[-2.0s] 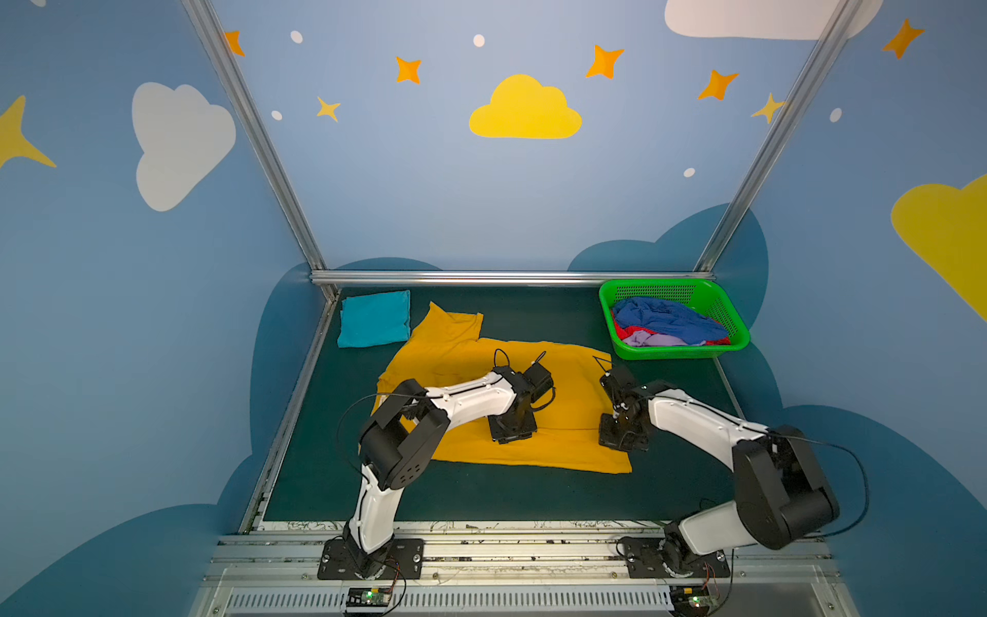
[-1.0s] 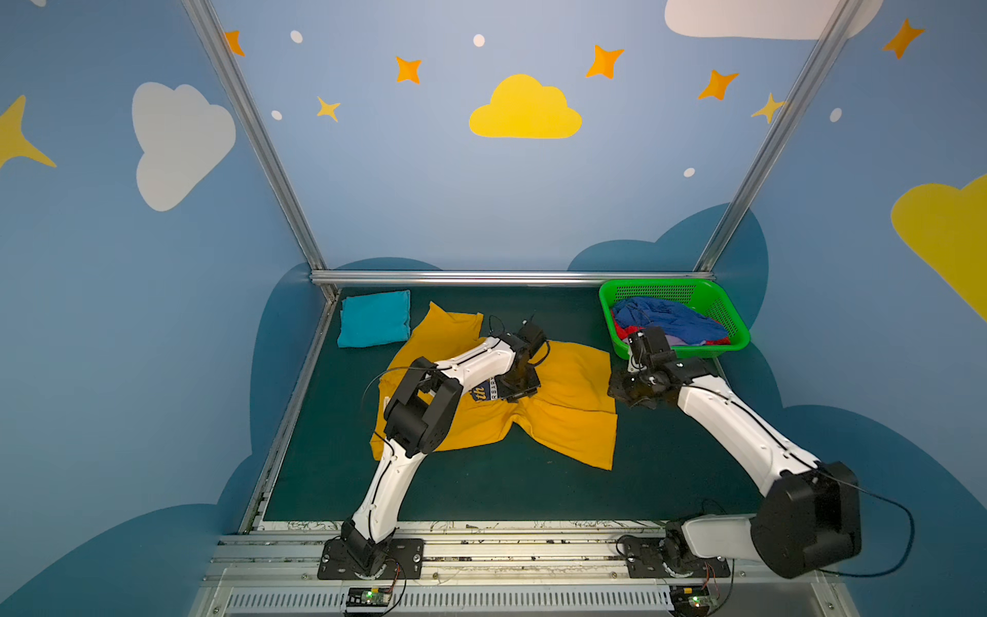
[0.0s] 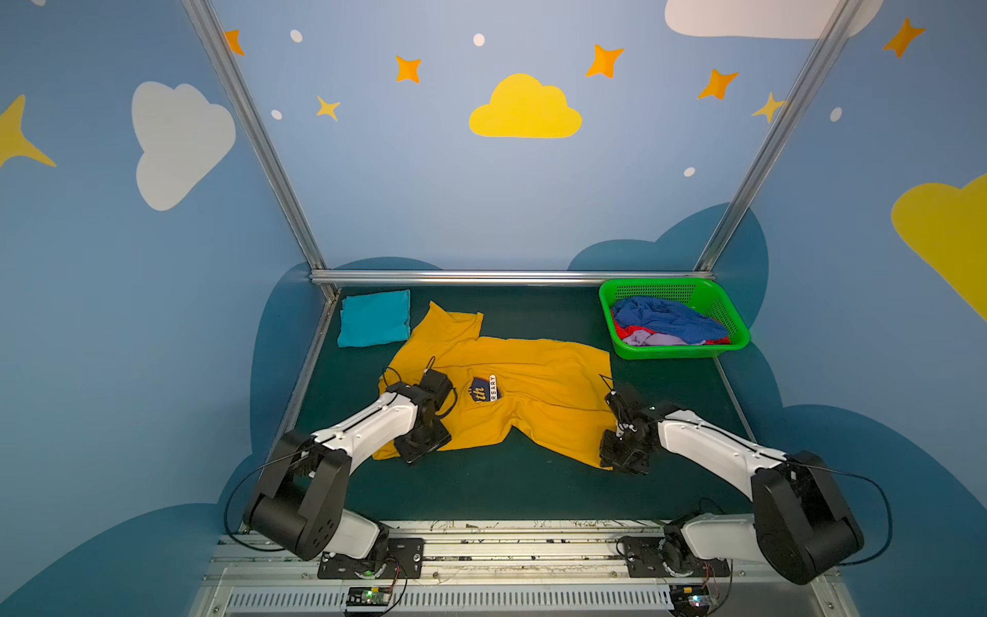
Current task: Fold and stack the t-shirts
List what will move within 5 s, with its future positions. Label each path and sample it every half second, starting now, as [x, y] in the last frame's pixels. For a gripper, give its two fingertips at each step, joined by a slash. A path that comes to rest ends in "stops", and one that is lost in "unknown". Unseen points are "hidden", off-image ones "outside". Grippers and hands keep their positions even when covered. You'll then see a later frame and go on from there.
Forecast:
yellow t-shirt: [492, 389] [500, 396] [500, 402] [501, 407] stops
robot's left gripper: [418, 460]/[441, 447] [385, 467]/[400, 453] [375, 463]/[375, 463] [376, 475]/[385, 465] [373, 445]/[387, 428] [423, 336]/[445, 324] [452, 316]/[468, 311] [439, 327]/[458, 316] [450, 321]/[462, 311] [450, 326]/[451, 325] [440, 332]/[451, 322]
robot's right gripper: [602, 464]/[615, 469] [634, 466]/[634, 466] [641, 476]/[641, 476] [644, 475]/[644, 475] [649, 446]/[661, 457] [609, 385]/[627, 388] [607, 374]/[607, 374] stops

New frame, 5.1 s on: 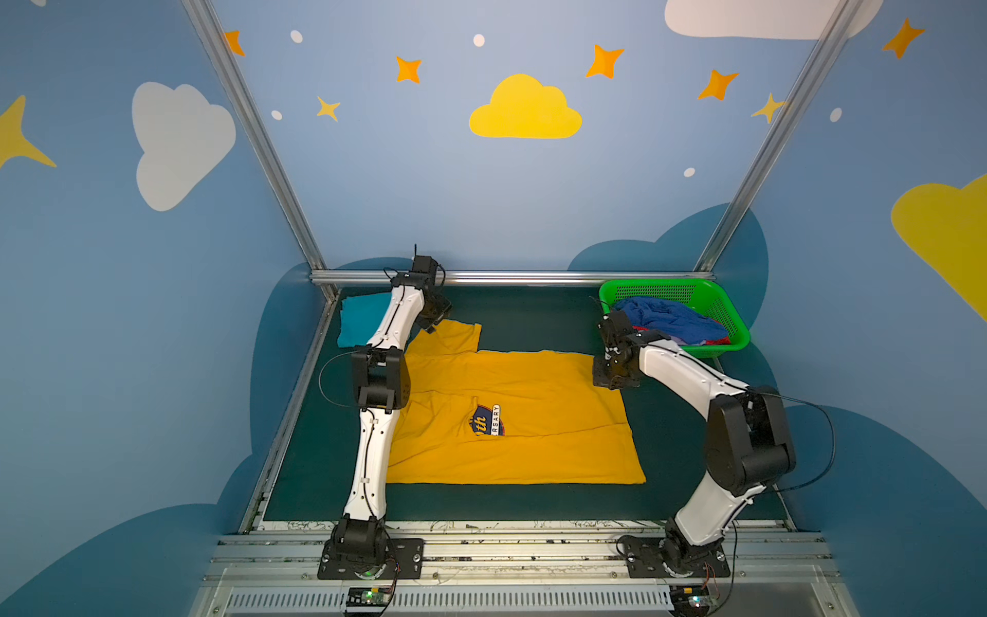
yellow t-shirt: [501, 412] [501, 412] [501, 412] [501, 412] [500, 413] [501, 418] [500, 432] [500, 440] stops
robot's left gripper: [433, 326]/[446, 314] [419, 325]/[430, 313] [431, 318]/[431, 318] [422, 311]/[422, 311] [415, 312]/[415, 312] [395, 342]/[395, 342] [388, 391]/[388, 391] [387, 430]/[387, 429] [384, 455]/[392, 445] [396, 408]/[413, 397] [387, 402]/[408, 391]
robot's right gripper: [607, 381]/[607, 381] [600, 379]/[610, 381] [591, 363]/[612, 366] [585, 360]/[605, 363] [591, 362]/[591, 362] [609, 372]/[609, 372] [615, 400]/[615, 400] [618, 433]/[619, 433] [615, 432]/[633, 440] [613, 406]/[621, 409] [577, 405]/[591, 410]

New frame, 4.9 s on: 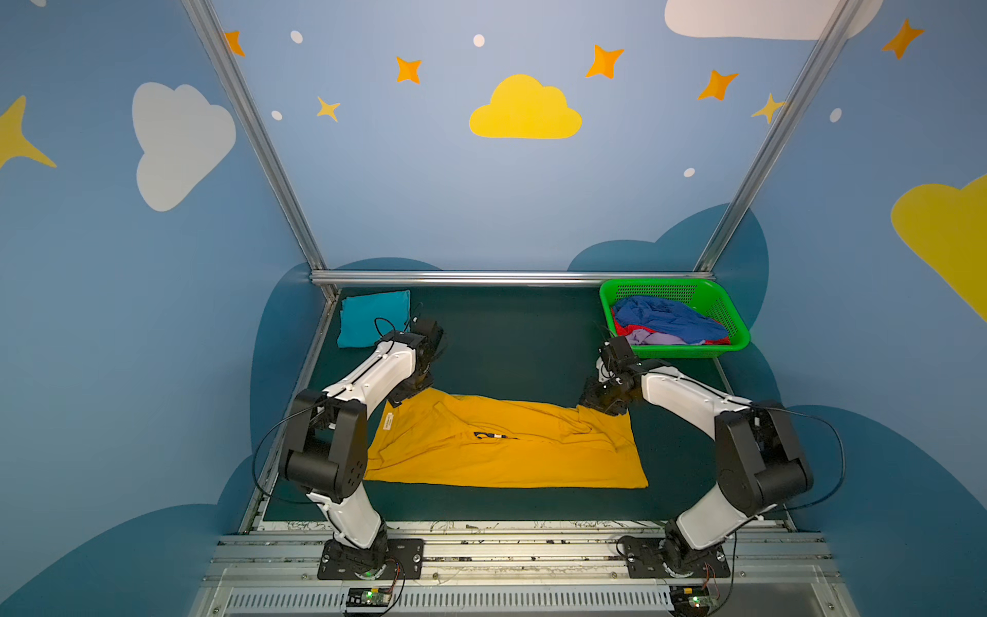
robot's left gripper: [391, 398]/[413, 387] [390, 412]/[397, 408] [389, 412]/[390, 412] [389, 413]/[389, 413] [380, 409]/[381, 409] [401, 407]/[406, 405] stops
robot's right gripper: [580, 402]/[594, 406] [587, 407]/[587, 407] [616, 410]/[616, 410] [626, 411]/[643, 423] [638, 420]/[641, 422] [615, 431]/[629, 440] [617, 427]/[617, 427] [616, 427]/[627, 434] [621, 438]/[621, 438] [647, 451]/[647, 451] [646, 458]/[659, 468]

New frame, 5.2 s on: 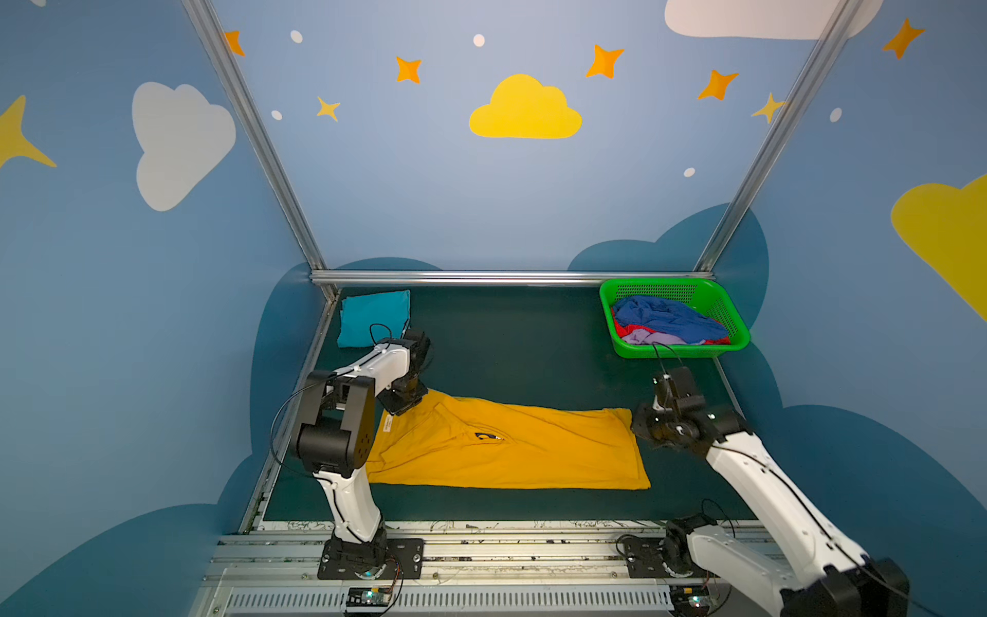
robot's left gripper: [398, 413]/[405, 409] [385, 397]/[409, 387] [422, 414]/[441, 409] [434, 415]/[447, 412] [444, 413]/[444, 413] [450, 432]/[450, 432] [470, 464]/[487, 460] [394, 469]/[422, 452] [376, 467]/[396, 439] [378, 466]/[391, 441] [390, 448]/[399, 428]
robot's right gripper: [634, 422]/[645, 427] [582, 402]/[602, 402] [587, 406]/[606, 407] [592, 408]/[610, 410] [600, 411]/[619, 414] [600, 411]/[619, 414] [600, 413]/[619, 416] [593, 415]/[610, 417] [501, 465]/[515, 447] [437, 469]/[452, 448] [433, 465]/[443, 452]

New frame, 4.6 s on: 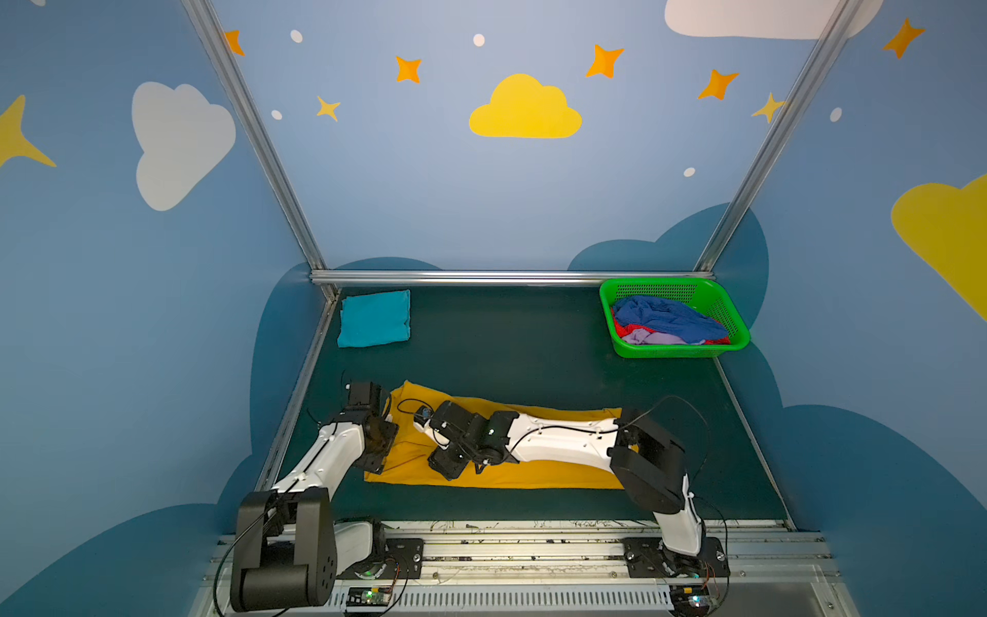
yellow t-shirt: [501, 443] [501, 443] [501, 443] [501, 443] [501, 443] [501, 443] [501, 443] [521, 428] [525, 423] [527, 418] [531, 412]
robot's left gripper: [379, 463]/[391, 438] [394, 446]/[400, 431] [392, 440]/[392, 440] [372, 470]/[383, 449] [366, 444]/[383, 415] [381, 412]/[402, 386] [387, 403]/[397, 392] [404, 380]/[404, 379] [387, 394]/[408, 378] [423, 413]/[442, 402] [453, 368]/[469, 361]
robot's right gripper: [431, 467]/[445, 447] [437, 464]/[443, 456] [443, 464]/[443, 464] [444, 494]/[452, 479] [502, 412]/[517, 403] [595, 405]/[620, 406] [603, 412]/[611, 413] [632, 397]/[632, 397] [627, 392]/[643, 399] [610, 427]/[620, 430] [594, 450]/[608, 453]

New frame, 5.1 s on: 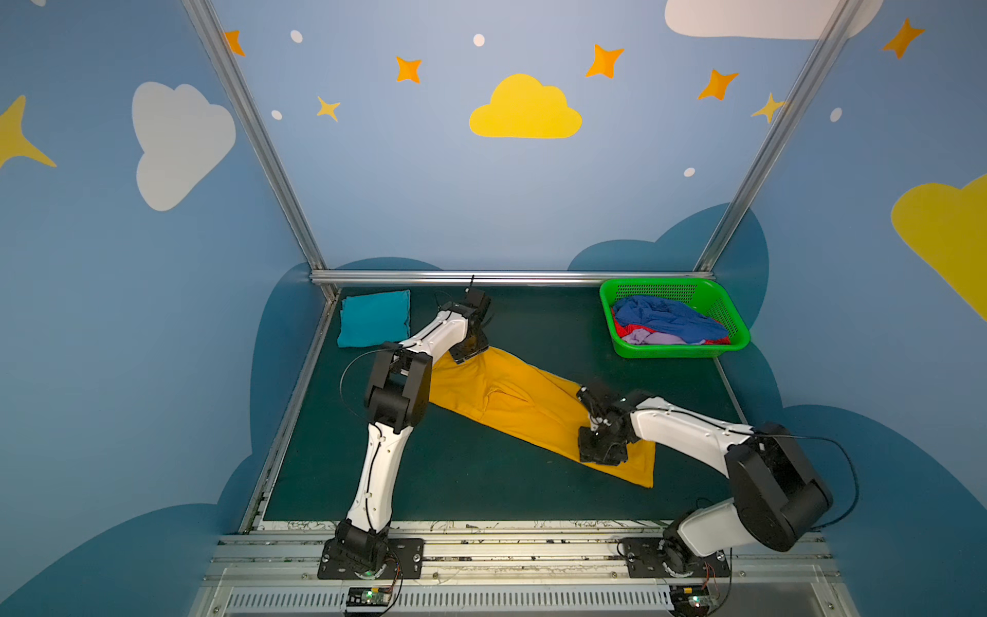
yellow t-shirt: [532, 410] [560, 423] [559, 420] [540, 415] [497, 406] [497, 405] [504, 406] stops
robot's left gripper: [462, 357]/[478, 350] [518, 321]/[538, 312] [482, 334]/[505, 324] [481, 350]/[501, 340] [467, 311]/[482, 297] [466, 297]/[483, 283] [462, 313]/[478, 304] [463, 423]/[479, 415] [499, 409]/[510, 404] [526, 393]/[534, 389] [535, 392]/[538, 389]
robot's right gripper: [582, 460]/[596, 462] [538, 433]/[552, 431] [575, 452]/[591, 451] [541, 458]/[555, 454] [460, 445]/[473, 442] [491, 456]/[504, 452] [528, 449]/[541, 444] [541, 470]/[551, 466] [538, 483]/[544, 481] [542, 484]/[546, 483] [550, 489]/[551, 489]

